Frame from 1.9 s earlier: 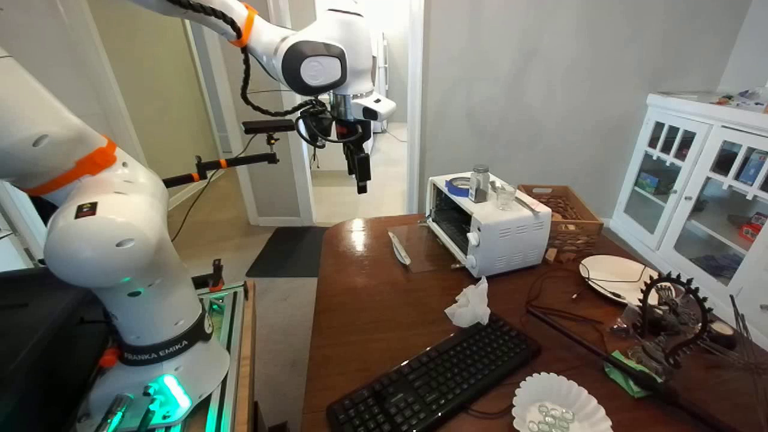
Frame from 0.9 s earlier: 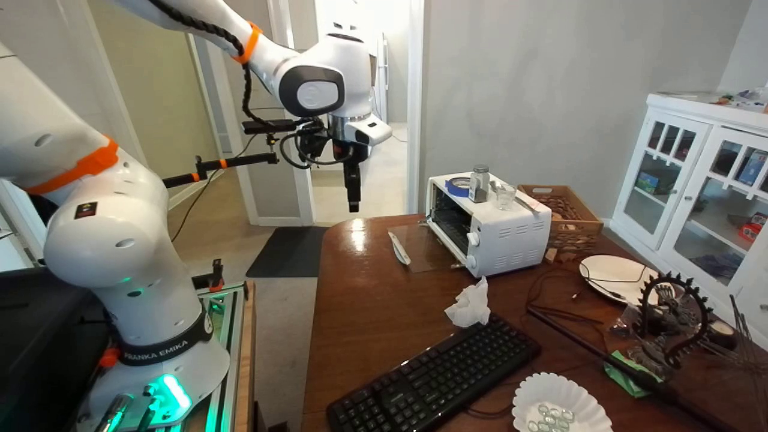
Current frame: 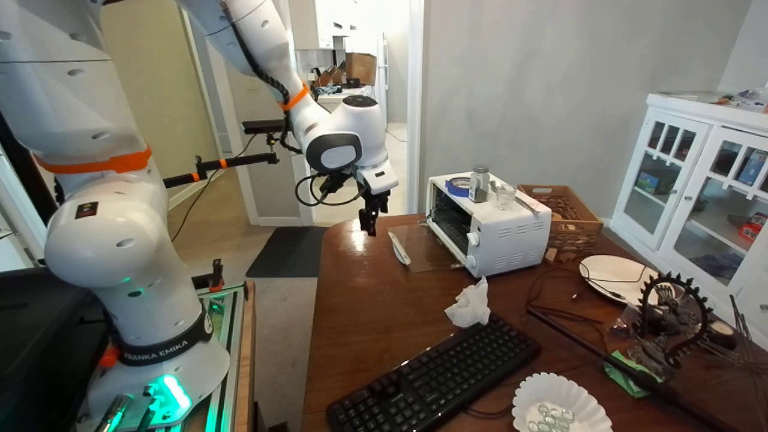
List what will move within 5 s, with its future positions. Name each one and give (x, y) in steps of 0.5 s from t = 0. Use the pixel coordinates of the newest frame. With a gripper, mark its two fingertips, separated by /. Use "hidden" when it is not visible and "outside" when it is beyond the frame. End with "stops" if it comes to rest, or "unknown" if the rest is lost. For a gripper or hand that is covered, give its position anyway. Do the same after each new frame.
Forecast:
gripper: (373, 235)/(383, 214) (377, 236)/(387, 215) (382, 240)/(394, 217) (400, 244)/(411, 220) (413, 233)/(422, 210) (412, 229)/(420, 207) (406, 226)/(412, 201) (417, 231)/(423, 206) (421, 224)/(428, 201) stops

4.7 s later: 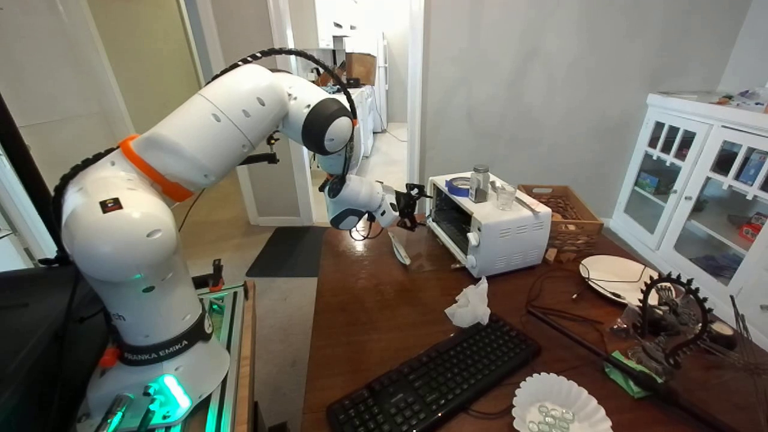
gripper: (424, 223)/(429, 198) (423, 221)/(428, 197) (427, 216)/(432, 195) (434, 212)/(436, 202) (436, 211)/(439, 200) (441, 214)/(444, 205) (444, 209)/(447, 202) stops

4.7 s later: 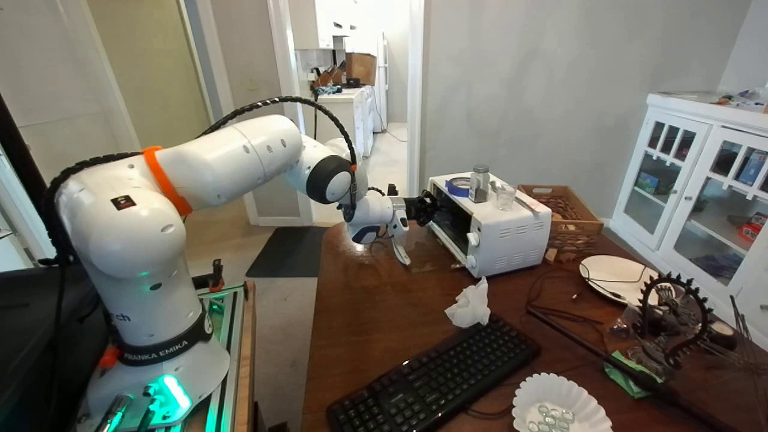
black measuring cup: (454, 217) (446, 224) (439, 231) (435, 235) (440, 231) (453, 223) (460, 221) (454, 219) (456, 210) (476, 192) (488, 186)
gripper: (442, 207)/(443, 206) (437, 202)/(438, 200) (425, 213)/(425, 211) (423, 219)/(423, 218) (425, 218)/(425, 216) (437, 217)/(437, 215) (436, 219)/(437, 217) (428, 220)/(428, 218) (429, 208)/(429, 205) (448, 182)/(448, 180) (458, 179)/(458, 177)

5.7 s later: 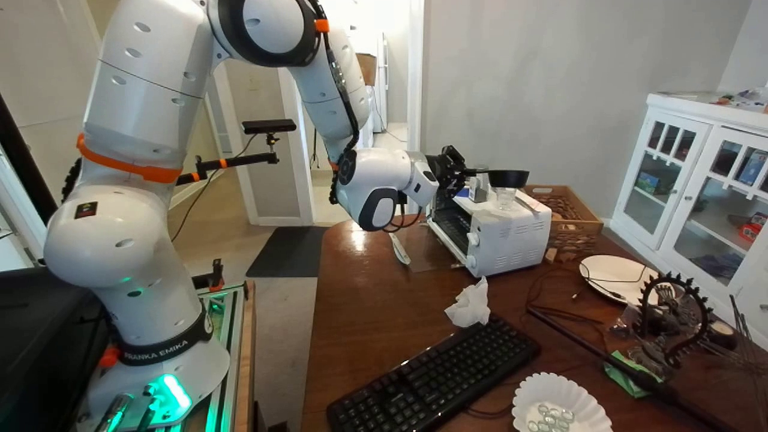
gripper: (472, 174)/(472, 172) (475, 177)/(475, 175) (470, 178)/(469, 176) (472, 182)/(472, 180) (474, 179)/(474, 177) (476, 179)/(475, 176) (474, 182)/(474, 179) (477, 180)/(477, 178) (478, 182)/(478, 180) (479, 184)/(478, 182) (480, 189)/(479, 187)

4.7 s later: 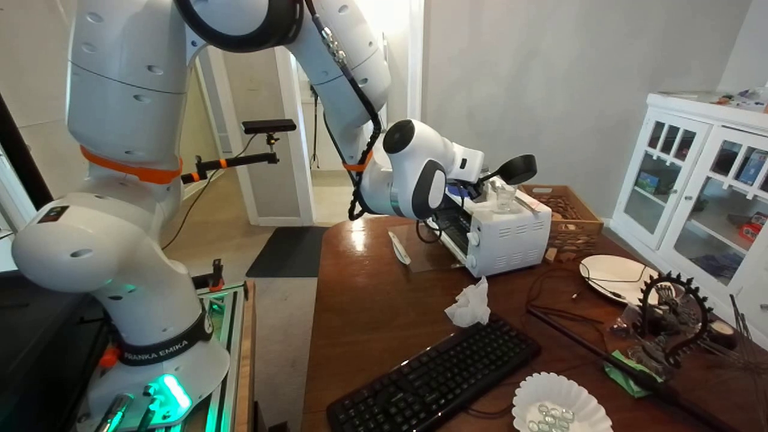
gripper: (479, 186)/(478, 184) (479, 190)/(478, 189) (478, 193)/(477, 191) (482, 196)/(480, 194) (486, 198)/(485, 196) (485, 195)/(483, 194) (487, 199)/(486, 198) stops

